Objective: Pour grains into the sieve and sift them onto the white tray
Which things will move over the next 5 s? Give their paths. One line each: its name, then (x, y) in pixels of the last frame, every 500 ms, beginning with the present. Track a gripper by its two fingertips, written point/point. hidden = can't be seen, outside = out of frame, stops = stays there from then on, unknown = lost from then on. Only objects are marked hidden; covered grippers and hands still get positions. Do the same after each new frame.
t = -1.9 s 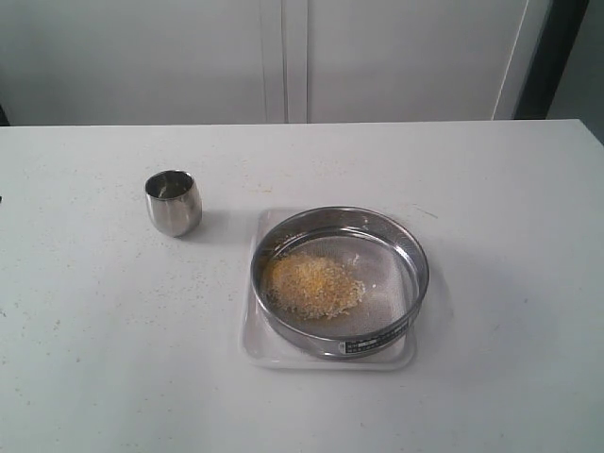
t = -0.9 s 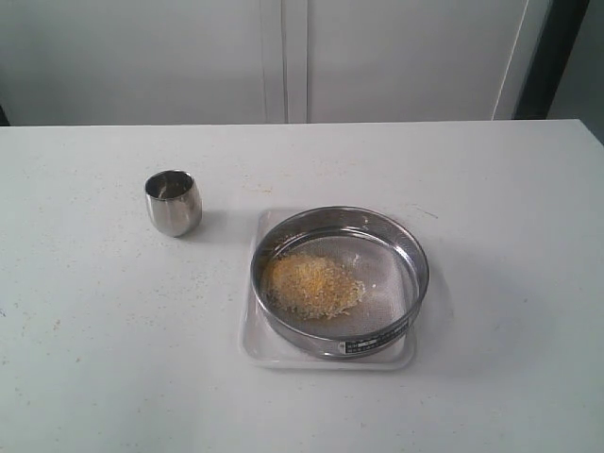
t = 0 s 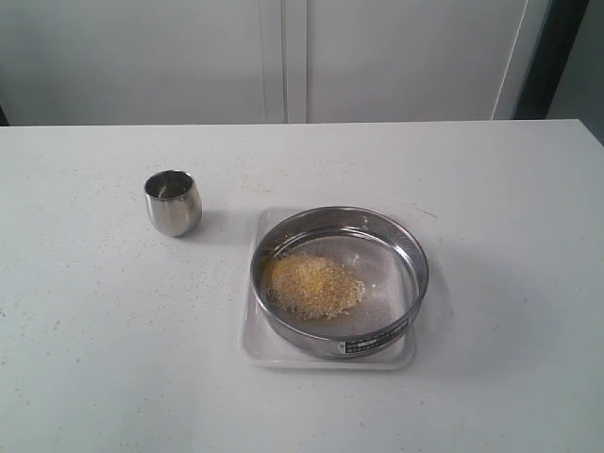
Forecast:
robot's right gripper: outside outside outside outside outside outside outside (504, 196)/(504, 196) (448, 215)/(448, 215) (440, 230)/(440, 230) (426, 252)/(428, 252)

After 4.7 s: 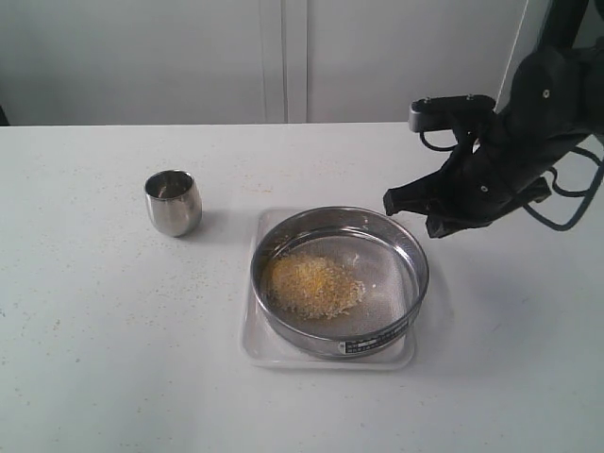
round metal sieve: (339, 281) (339, 281) (338, 281) (337, 280) (335, 278) (334, 277) (329, 269) (324, 262) (349, 244) (339, 252) (327, 267)
white plastic tray: (328, 290) (328, 290) (328, 290) (327, 296) (325, 302) (324, 308) stops
fine yellow grains: (309, 284) (309, 284) (309, 284) (307, 284) (305, 285) (303, 285) (297, 279) (292, 274) (310, 273) (309, 280) (306, 288)
white rice grains: (315, 287) (315, 287) (314, 287) (312, 287) (310, 286) (308, 286) (301, 278) (294, 270) (324, 246) (317, 257) (307, 274)
robot's right gripper: (431, 234)/(431, 234) (412, 252)/(432, 251) (398, 276)/(420, 276) (397, 288)/(418, 288) (403, 285)/(410, 286) (402, 272)/(409, 273) (403, 259)/(411, 260) (396, 261)/(404, 262) (419, 253)/(427, 255) (416, 253)/(424, 255) (408, 253)/(415, 255)

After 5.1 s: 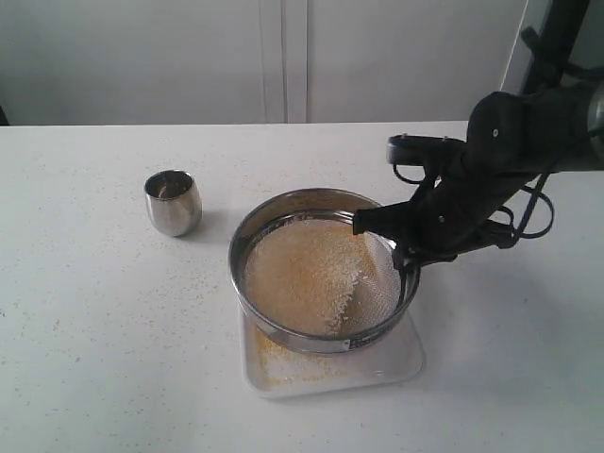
round metal sieve: (325, 270) (336, 241) (332, 241) (323, 263) (338, 252) (326, 262) (321, 267) (331, 259) (325, 253) (319, 265) (316, 280)
white rice grains: (305, 277) (327, 252) (335, 252) (331, 272) (339, 265) (331, 274) (323, 278) (325, 269) (319, 260) (317, 270) (319, 283)
robot's right gripper: (400, 262)/(408, 263) (409, 247)/(413, 248) (401, 256)/(405, 256) (415, 261)/(418, 261) (396, 260)/(400, 260) (415, 256)/(419, 257) (393, 261)/(397, 261) (406, 263)/(410, 263) (399, 270)/(403, 270) (403, 252)/(407, 253) (387, 269)/(391, 269)

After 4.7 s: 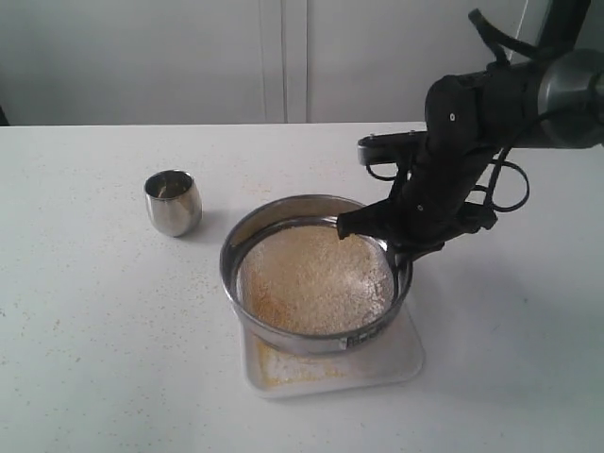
round metal sieve: (316, 275) (317, 283) (320, 282) (326, 269) (310, 267) (319, 260) (321, 267) (318, 278) (322, 286) (319, 282) (299, 270)
white rice grains: (317, 278) (320, 286) (323, 285) (325, 269) (317, 272) (317, 267) (317, 272) (318, 280) (319, 282) (306, 266) (284, 251)
robot's right gripper: (394, 262)/(398, 261) (395, 257)/(399, 257) (397, 271)/(401, 270) (387, 250)/(391, 250) (397, 255)/(401, 255) (385, 254)/(389, 254) (393, 265)/(397, 265) (378, 267)/(381, 267) (390, 252)/(395, 252) (376, 250)/(380, 250) (376, 259)/(380, 260)

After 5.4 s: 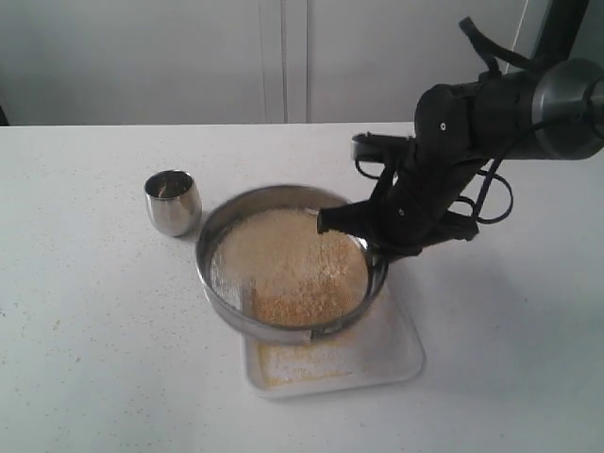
round metal sieve: (292, 263) (290, 237) (297, 235) (314, 241) (330, 248) (380, 238) (440, 215) (474, 203) (488, 210) (484, 226) (484, 229)
white rice grains: (285, 254) (271, 225) (277, 225) (292, 234) (308, 244) (356, 232) (418, 207) (456, 195) (472, 204) (471, 220) (471, 224)
robot's right gripper: (366, 262)/(370, 262) (364, 258)/(368, 258) (371, 245)/(375, 245) (382, 259)/(386, 259) (393, 263)/(396, 263) (456, 241)/(460, 242) (528, 228)/(532, 229) (548, 233)/(552, 234) (559, 243)/(563, 245) (555, 258)/(559, 260) (545, 255)/(565, 264)

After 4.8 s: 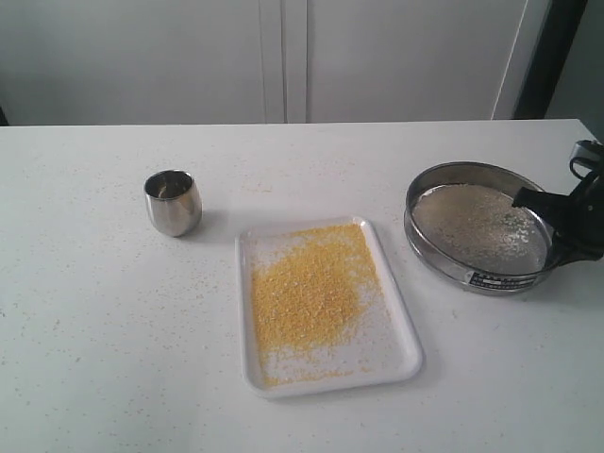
robot's right gripper: (554, 260)/(558, 262) (536, 251)/(573, 269) (548, 208)/(588, 228) (535, 175)/(563, 187) (515, 163)/(518, 164) (516, 173)/(516, 173) (550, 173)/(550, 173) (602, 208)/(602, 208) outside outside outside

